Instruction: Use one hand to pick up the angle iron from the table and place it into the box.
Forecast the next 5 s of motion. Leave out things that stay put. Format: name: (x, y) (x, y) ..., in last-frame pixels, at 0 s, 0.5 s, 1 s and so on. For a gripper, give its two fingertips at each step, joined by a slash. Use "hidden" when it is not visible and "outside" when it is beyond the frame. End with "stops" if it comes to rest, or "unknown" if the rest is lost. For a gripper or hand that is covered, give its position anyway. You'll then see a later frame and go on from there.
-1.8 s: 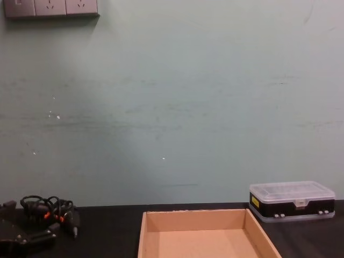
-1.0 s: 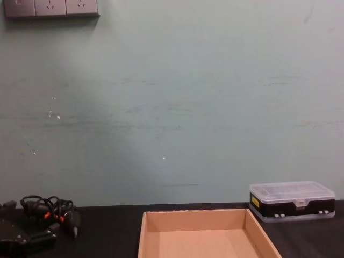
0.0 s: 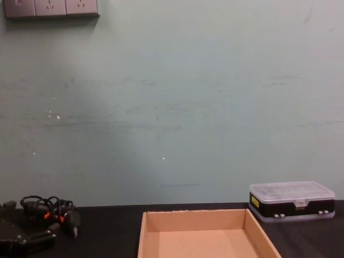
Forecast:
silver angle iron bracket: hidden (277, 243) (256, 225) (244, 228) (239, 235) (236, 242) (233, 248) stops
right gripper: outside outside (248, 230)/(257, 225) (239, 236)/(248, 231) (233, 236)/(248, 230) (228, 236)/(250, 226) (224, 235)/(252, 223) (235, 232)/(271, 217) (263, 235)/(301, 215) outside outside

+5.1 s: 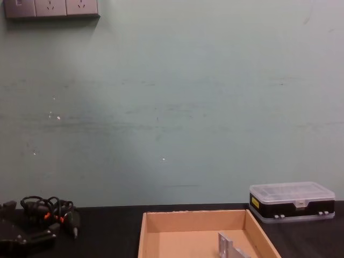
silver angle iron bracket: hidden hidden hidden hidden hidden hidden hidden (241, 228) (202, 224) (194, 236) (196, 244)
right gripper: outside outside outside outside outside outside outside (245, 217)/(253, 212) (206, 211)/(213, 206) (198, 225)/(204, 220) (196, 231)/(207, 224)

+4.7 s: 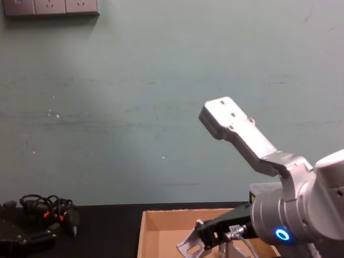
silver angle iron bracket: (195, 242) (197, 246) (200, 250) (201, 253) stops
right gripper: (198, 232)/(204, 226) (195, 231)/(210, 222) (192, 230)/(216, 217) (197, 232)/(224, 211) (212, 239)/(235, 203) (227, 247)/(247, 196) (231, 257)/(229, 239) (231, 257)/(218, 256) outside outside outside

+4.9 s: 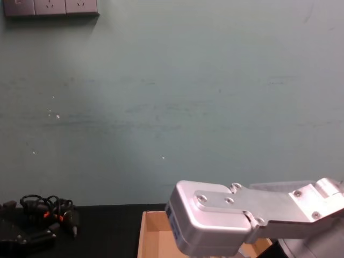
silver angle iron bracket: hidden hidden hidden hidden hidden hidden (211, 194) (189, 214) (168, 234) (161, 251) (156, 257)
right gripper: outside outside outside outside outside outside (207, 193)/(216, 184) (185, 212)/(194, 204) (163, 232)/(173, 223) (158, 250)/(166, 241) (156, 253)/(166, 243)

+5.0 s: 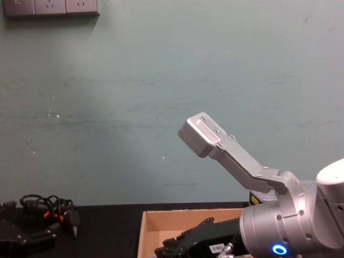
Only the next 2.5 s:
right gripper: (156, 253)/(166, 243) (153, 249)/(176, 227) (171, 211)/(205, 189) (212, 192)/(251, 169) (254, 189)/(296, 165) (275, 196)/(318, 174)

